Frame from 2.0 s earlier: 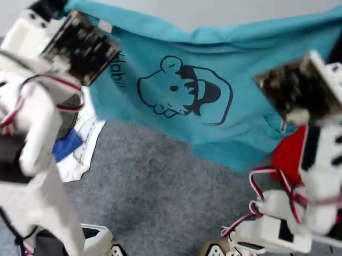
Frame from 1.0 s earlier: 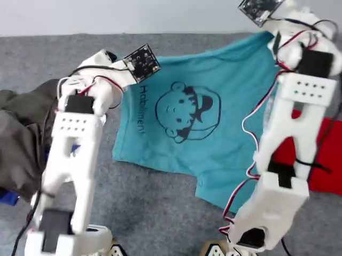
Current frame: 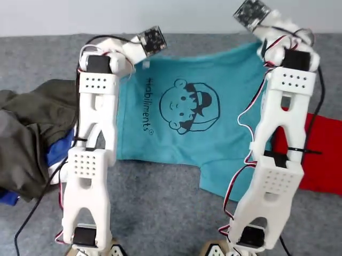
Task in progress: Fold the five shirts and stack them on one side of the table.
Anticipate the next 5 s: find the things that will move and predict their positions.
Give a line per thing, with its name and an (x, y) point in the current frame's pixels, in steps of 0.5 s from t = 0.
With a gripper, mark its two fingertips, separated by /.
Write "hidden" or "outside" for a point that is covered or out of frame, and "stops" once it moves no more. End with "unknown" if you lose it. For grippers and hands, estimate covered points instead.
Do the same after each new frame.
teal T-shirt: (202, 117) (206, 136) (205, 141) (205, 144) (205, 144) (205, 145) (204, 143) (204, 143) (204, 143) (203, 142) (202, 141)
left gripper: (125, 64)/(129, 66) (125, 90)/(129, 91) (121, 120)/(126, 120) (119, 142)/(124, 142) (118, 135)/(124, 135) (117, 120)/(125, 121) (116, 117)/(125, 118) (144, 127)/(155, 130) (198, 173)/(203, 178) (214, 185)/(216, 191) (229, 191)/(229, 196)
right gripper: (266, 50)/(262, 50) (268, 91)/(264, 90) (266, 146)/(262, 144) (264, 183)/(259, 180) (261, 168)/(256, 165) (259, 140)/(253, 138) (261, 122)/(255, 119) (271, 128)/(262, 125) (340, 166)/(330, 160) outside outside

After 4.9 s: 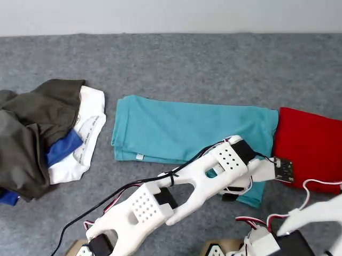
teal T-shirt: (202, 142) (200, 138) (194, 131) stops
left gripper: (227, 195)/(227, 201) (239, 175)/(240, 179) (224, 142)/(226, 146) (212, 135)/(215, 138) (199, 129)/(206, 134) (204, 134)/(210, 141) (196, 135)/(203, 140) (171, 122)/(181, 126) (146, 105)/(159, 108) (109, 126)/(129, 128) (113, 132)/(130, 134)

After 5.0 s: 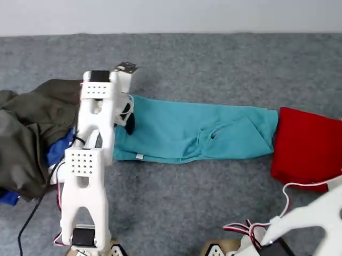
teal T-shirt: (193, 132) (174, 126) (176, 125) (193, 124) (207, 126) (206, 127) (205, 129) (205, 132) (204, 135) stops
left gripper: (113, 132)/(130, 134) (102, 121)/(106, 122) (116, 109)/(120, 111) (169, 112)/(173, 114) (206, 125)/(210, 128) (191, 115)/(199, 120) (187, 118)/(195, 123) (196, 140)/(202, 144) (205, 161)/(208, 165) (182, 139)/(190, 146) (142, 107)/(153, 111)

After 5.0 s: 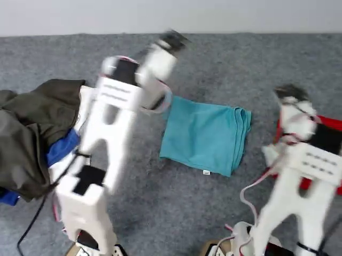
teal T-shirt: (204, 135) (204, 135) (204, 135) (206, 134) (209, 132) (209, 132) (209, 132) (212, 129) (222, 118) stops
left gripper: (142, 107)/(153, 111) (43, 109)/(55, 109) (29, 114)/(41, 113) (29, 114)/(41, 113) (33, 117)/(44, 116) (33, 117)/(44, 116) (33, 117)/(44, 116) (33, 117)/(44, 116) (46, 114)/(58, 114) stops
right gripper: (286, 175)/(273, 170) (248, 124)/(234, 123) (245, 115)/(229, 114) (236, 118)/(230, 117) (247, 112)/(241, 111) (244, 124)/(234, 122) (241, 134)/(229, 132) (239, 135)/(233, 133) (247, 109)/(240, 106) (259, 100)/(247, 98) (245, 111)/(229, 109)

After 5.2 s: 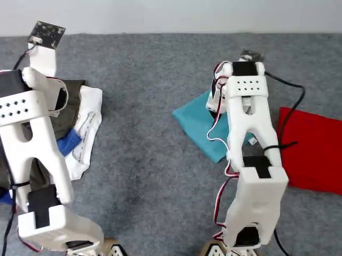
teal T-shirt: (222, 118) (225, 119) (227, 120) (241, 125) (272, 136) (303, 147) (310, 150) stops
left gripper: (46, 113)/(58, 113) (46, 113)/(58, 113) (46, 113)/(58, 113) (46, 113)/(58, 113) (46, 113)/(58, 113) (46, 113)/(58, 113) (46, 114)/(58, 113) (46, 114)/(58, 114) (45, 115)/(56, 114) (16, 126)/(27, 125) (5, 164)/(21, 165)
right gripper: (234, 119)/(216, 118) (234, 119)/(221, 118) (234, 119)/(226, 118) (249, 123)/(244, 121) (285, 134)/(280, 132) (321, 145)/(316, 142) (317, 141)/(312, 138) (304, 133)/(298, 130) (333, 135)/(325, 130) outside (323, 149)/(312, 143)

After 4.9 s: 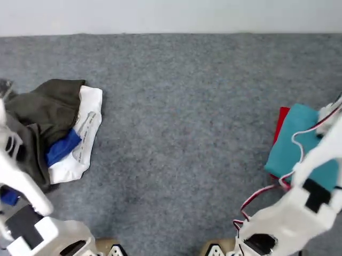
dark olive shirt: (33, 133) (33, 133) (33, 133) (31, 126) (40, 118) (65, 128) (97, 138) (115, 139) (119, 140) stops
left gripper: (4, 160)/(20, 161) (7, 180)/(26, 181) (22, 184)/(29, 184) (17, 174)/(22, 174) (43, 156)/(48, 157) (107, 146)/(112, 148) (168, 137)/(174, 141) (168, 120)/(177, 125) (118, 113)/(130, 117) (88, 117)/(99, 119) (79, 121)/(90, 123)
right gripper: (330, 142)/(320, 136) (292, 175)/(282, 170) (290, 179)/(280, 175) (290, 181)/(280, 177) (290, 181)/(280, 177) (286, 185)/(277, 181) (284, 188)/(275, 183) (264, 174)/(252, 172) (232, 159)/(217, 160) (216, 154)/(200, 156) (210, 152)/(194, 155)

